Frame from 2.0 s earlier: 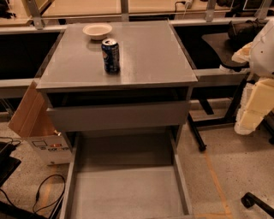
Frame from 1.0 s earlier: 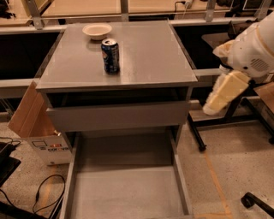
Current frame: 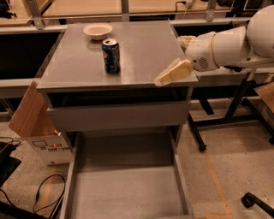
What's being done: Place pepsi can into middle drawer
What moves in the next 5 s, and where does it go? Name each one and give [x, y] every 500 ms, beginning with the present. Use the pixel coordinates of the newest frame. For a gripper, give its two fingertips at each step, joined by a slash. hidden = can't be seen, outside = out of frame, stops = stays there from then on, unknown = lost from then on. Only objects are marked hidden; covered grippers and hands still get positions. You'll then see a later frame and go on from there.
blue pepsi can: [111, 56] [111, 56] [111, 56] [111, 56] [111, 56] [110, 56] [109, 56] [107, 55] [105, 55] [112, 79] [118, 103]
white gripper with yellow fingers: [156, 83]/[178, 39] [152, 81]/[174, 38] [140, 74]/[162, 35] [122, 63]/[144, 28] [108, 54]/[131, 27] [100, 55]/[121, 34] [93, 54]/[110, 40] [91, 52]/[105, 38] [90, 50]/[99, 35] [96, 78]/[107, 60] [103, 104]/[113, 86]

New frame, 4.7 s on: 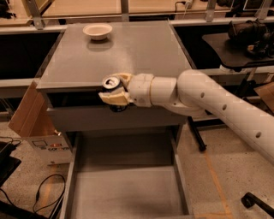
blue pepsi can: [115, 94] [119, 107] [118, 127] [114, 150] [111, 167] [107, 176] [105, 179] [105, 180] [105, 181] [107, 183] [110, 182]
white gripper with yellow fingers: [100, 95]/[109, 76] [105, 108]/[115, 91] [105, 129]/[114, 111] [103, 153]/[110, 135] [101, 170]/[107, 154] [97, 180]/[103, 164] [96, 184]/[101, 167] [95, 185]/[101, 166] [94, 189]/[99, 165] [96, 198]/[106, 156] [93, 193]/[107, 151]

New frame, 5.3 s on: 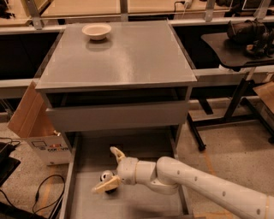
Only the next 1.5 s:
white gripper with yellow fingers: [92, 190]/[111, 148] [92, 189]/[115, 146] [95, 187]/[121, 144] [100, 184]/[128, 142]

